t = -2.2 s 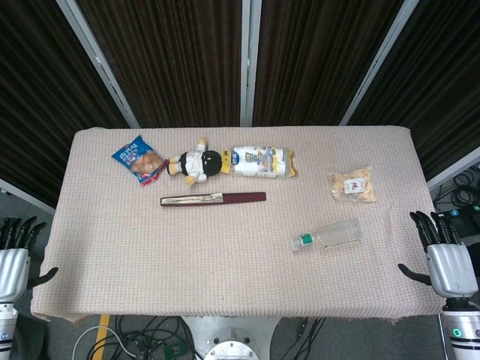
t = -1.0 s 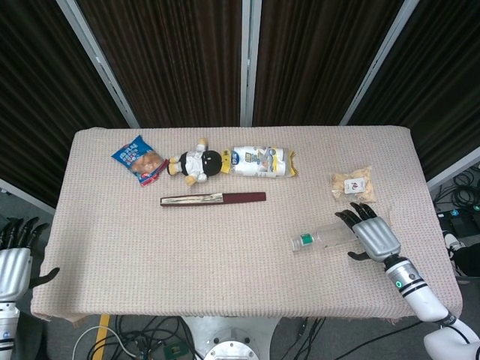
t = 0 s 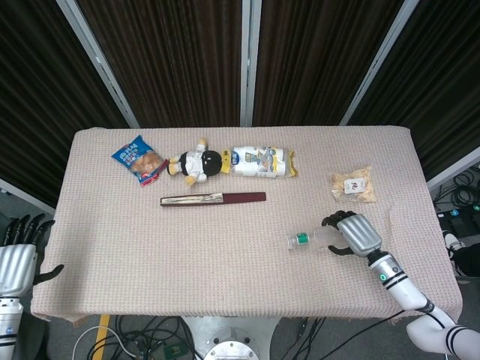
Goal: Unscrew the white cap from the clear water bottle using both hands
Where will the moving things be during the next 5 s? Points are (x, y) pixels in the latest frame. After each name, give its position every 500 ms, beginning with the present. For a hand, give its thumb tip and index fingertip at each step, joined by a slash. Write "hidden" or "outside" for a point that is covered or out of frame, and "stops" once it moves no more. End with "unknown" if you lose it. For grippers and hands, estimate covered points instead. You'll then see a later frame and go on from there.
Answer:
clear water bottle: (325, 236) (282, 237) (243, 230) (237, 230) (233, 231) (232, 232) (232, 232) (231, 235) stops
white bottle cap: (290, 242) (245, 241) (206, 232) (199, 232) (196, 233) (195, 234) (195, 235) (193, 237) stops
left robot hand: (64, 265)/(55, 221) (113, 251)/(113, 207) (163, 245)/(169, 200) (185, 242)/(191, 196) (195, 242)/(201, 195) (198, 244)/(204, 196) (196, 245)/(203, 197) (196, 247)/(202, 198) stops
right robot hand: (329, 247)/(322, 224) (285, 248)/(280, 224) (247, 242)/(241, 218) (241, 242)/(235, 217) (237, 243)/(231, 218) (236, 244)/(230, 219) (236, 245)/(230, 220) (236, 247)/(229, 222) (235, 249)/(228, 224) stops

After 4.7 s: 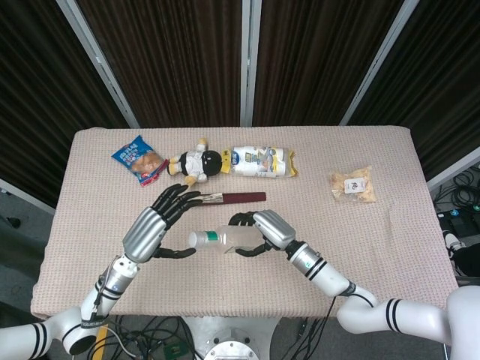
left robot hand: (196, 250)/(203, 201) (197, 251)/(203, 202) (195, 251)/(203, 202) (195, 252)/(203, 204) (197, 252)/(204, 204) (194, 256)/(204, 209) (193, 254)/(205, 225) (193, 250)/(204, 229) (193, 250)/(203, 233) (194, 249)/(201, 232) (192, 247)/(199, 230)

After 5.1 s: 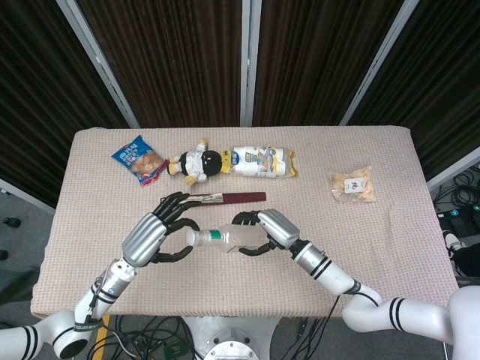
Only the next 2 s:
clear water bottle: (234, 237) (253, 233) (277, 229) (276, 233) (270, 233)
white bottle cap: (192, 238) (177, 231) (154, 234) stops
left robot hand: (192, 247)/(199, 229) (176, 239)/(183, 223) (151, 241)/(159, 227) (140, 248)/(149, 208) (97, 241)/(92, 196)
right robot hand: (239, 250)/(232, 224) (259, 247)/(252, 221) (285, 241)/(277, 217) (287, 243)/(278, 217) (291, 241)/(279, 205)

